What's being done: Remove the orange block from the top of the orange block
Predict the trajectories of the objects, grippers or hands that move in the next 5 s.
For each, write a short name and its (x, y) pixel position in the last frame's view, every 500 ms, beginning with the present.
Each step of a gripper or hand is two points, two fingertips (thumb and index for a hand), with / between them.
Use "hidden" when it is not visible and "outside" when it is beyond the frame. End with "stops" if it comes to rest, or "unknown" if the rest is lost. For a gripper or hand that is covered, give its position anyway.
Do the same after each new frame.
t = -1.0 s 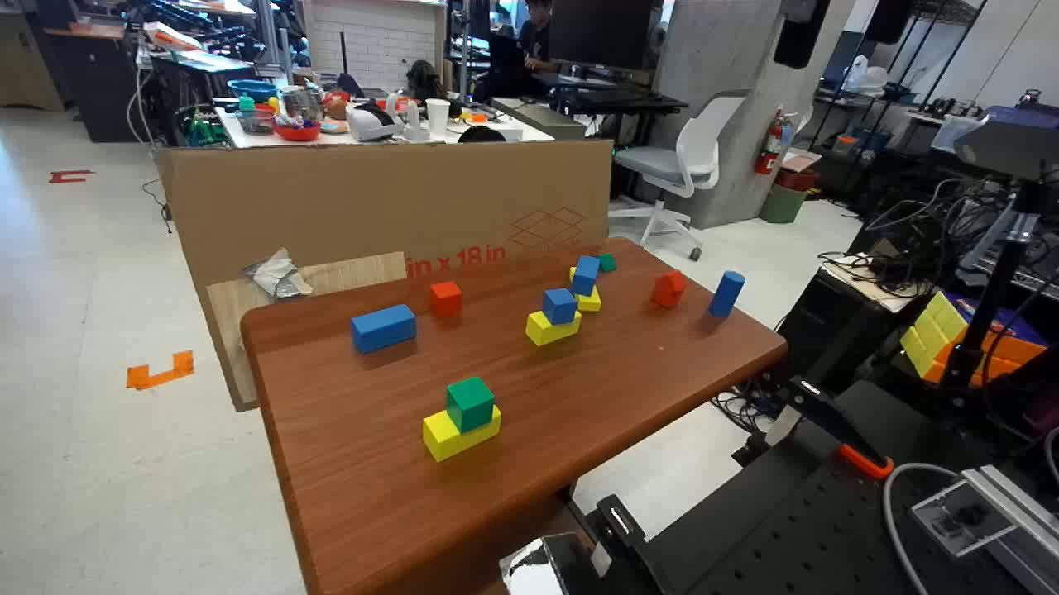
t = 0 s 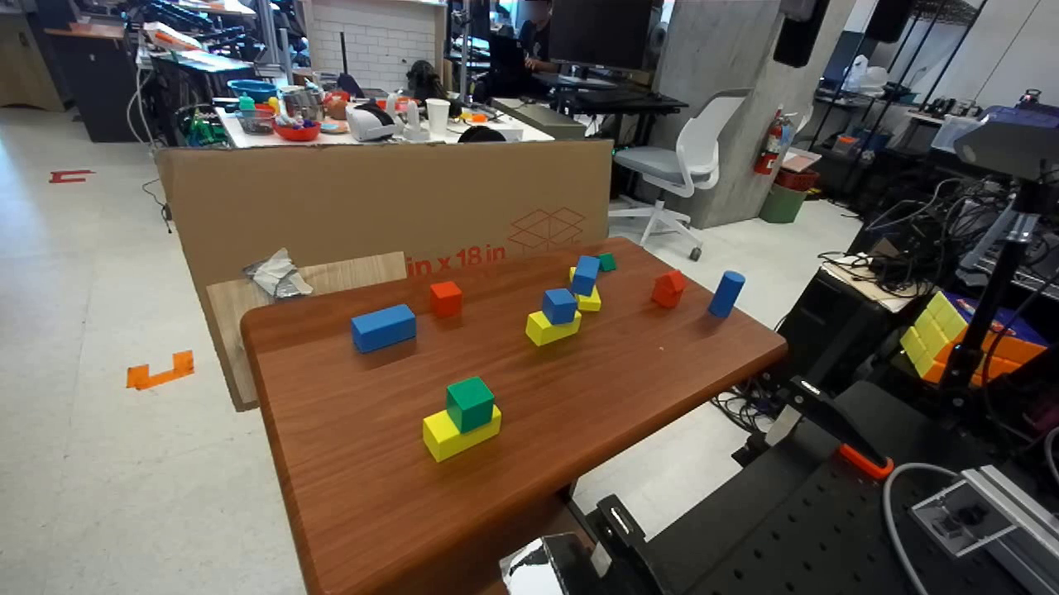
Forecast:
black robot gripper: (789, 66)/(880, 41) (782, 80)/(873, 61) (774, 94)/(866, 82) (798, 132)/(876, 129) (789, 197)/(851, 192) (763, 241)/(816, 232) (742, 255)/(792, 245) (721, 268)/(768, 257) (706, 274)/(752, 262) (687, 280)/(731, 267) (664, 281)/(706, 268)
human hand: outside outside outside outside (1016, 394)/(1004, 415) (984, 403)/(968, 417) (960, 394)/(944, 405) (936, 385)/(920, 393) (916, 383)/(900, 388) (904, 383)/(887, 387) (900, 382)/(882, 386)

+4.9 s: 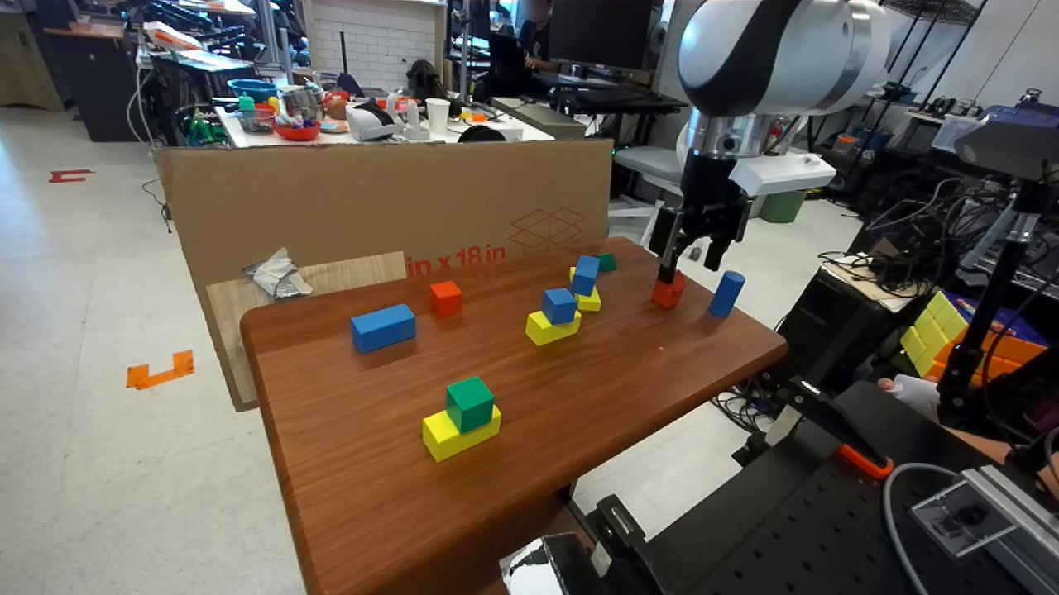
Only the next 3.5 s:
orange triangular block: (670, 281) (653, 272) (636, 263) (625, 265) (640, 307) (651, 330) (660, 340) (669, 350)
black robot gripper: (667, 283)/(710, 269) (647, 273)/(681, 262) (627, 264)/(653, 255) (613, 265)/(633, 258) (627, 307)/(647, 299) (630, 312)/(657, 300) (626, 293)/(666, 275) (622, 274)/(675, 250)
human hand: (897, 380)/(879, 383) (923, 393)/(906, 400) (949, 406)/(933, 416) (974, 419)/(959, 431) (994, 429)/(981, 440) (1007, 405)/(993, 415) (1014, 358)/(998, 369) (1021, 311)/(1004, 322)

